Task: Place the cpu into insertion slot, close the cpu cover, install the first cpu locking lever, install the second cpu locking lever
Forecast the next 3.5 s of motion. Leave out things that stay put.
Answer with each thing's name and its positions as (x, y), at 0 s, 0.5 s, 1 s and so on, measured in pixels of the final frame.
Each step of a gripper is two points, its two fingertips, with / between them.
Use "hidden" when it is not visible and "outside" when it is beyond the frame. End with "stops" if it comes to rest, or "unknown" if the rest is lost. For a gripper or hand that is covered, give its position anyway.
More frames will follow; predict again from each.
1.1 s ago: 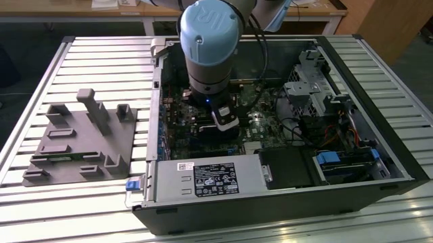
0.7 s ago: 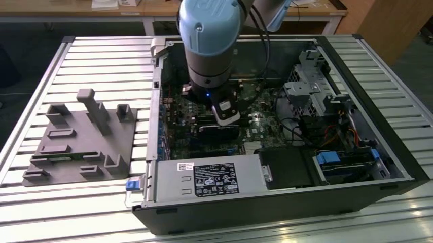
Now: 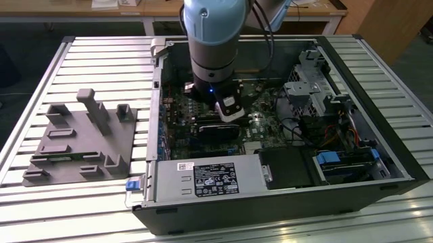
gripper: (213, 110)/(213, 110) (217, 110)/(217, 110) (220, 108)/(219, 108) (223, 107)/(222, 107) (224, 106)/(224, 106) stops

